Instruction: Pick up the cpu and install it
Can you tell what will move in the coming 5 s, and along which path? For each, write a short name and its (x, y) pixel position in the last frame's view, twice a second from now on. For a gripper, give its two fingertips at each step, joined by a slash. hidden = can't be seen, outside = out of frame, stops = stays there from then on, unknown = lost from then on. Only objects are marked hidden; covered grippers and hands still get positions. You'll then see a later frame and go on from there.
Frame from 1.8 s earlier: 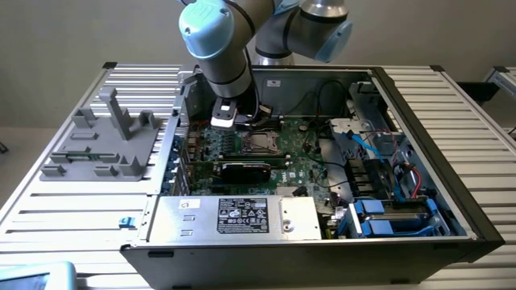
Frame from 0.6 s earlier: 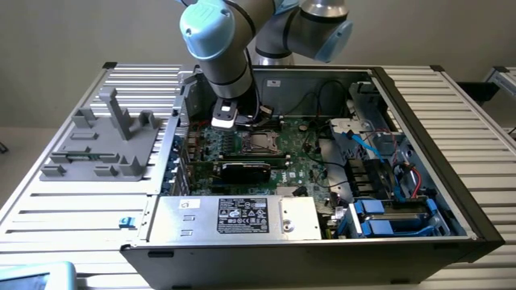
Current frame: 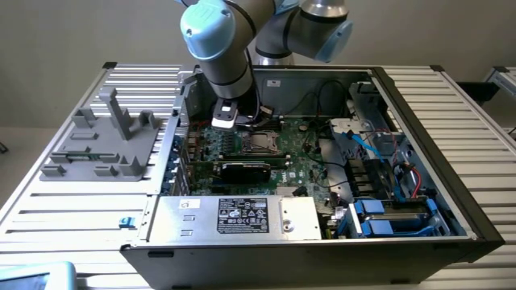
gripper: (253, 130)/(253, 130) (254, 130)/(254, 130) (255, 130)/(255, 130) (256, 130)/(256, 130) (257, 130)/(257, 130) (258, 129)/(258, 130) (259, 129)/(260, 130) (260, 129)/(261, 129) stops

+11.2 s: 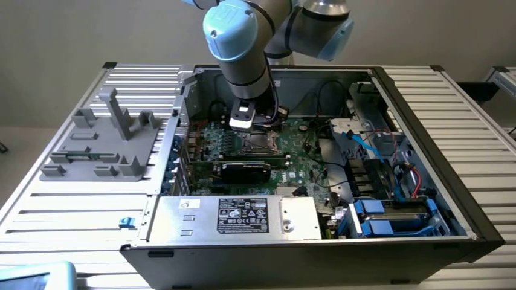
gripper: (266, 129)/(266, 130) (266, 129)/(266, 129) (266, 129)/(266, 129) (266, 127)/(266, 127) (266, 121)/(267, 121) (267, 116)/(267, 116) (267, 112)/(268, 113) (266, 114)/(267, 114) (263, 117)/(263, 117) (258, 121)/(259, 121) (257, 123)/(257, 123)

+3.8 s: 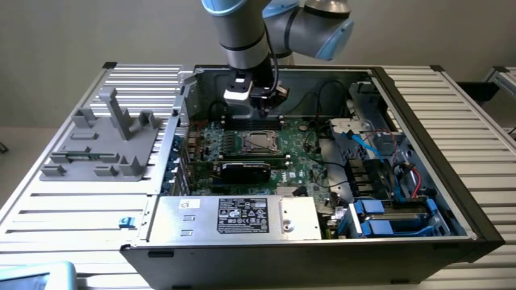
gripper: (264, 116)/(265, 116) (260, 119)/(261, 119) (257, 122)/(257, 123) (257, 122)/(257, 122) (256, 121)/(257, 121) stops

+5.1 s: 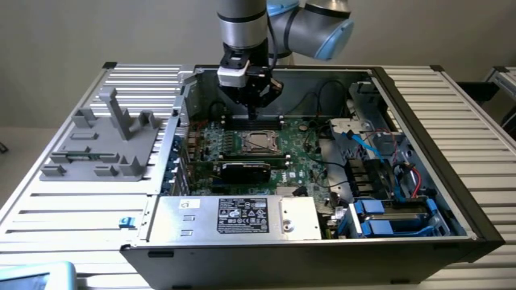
gripper: (253, 118)/(254, 118) (252, 119)/(253, 119) (252, 120)/(252, 120) (250, 121)/(250, 121) (249, 121)/(249, 121) (248, 123)/(249, 123) (248, 123)/(249, 123) (248, 125)/(249, 125) (248, 127)/(248, 127) (246, 129)/(247, 129) (245, 130)/(246, 130)

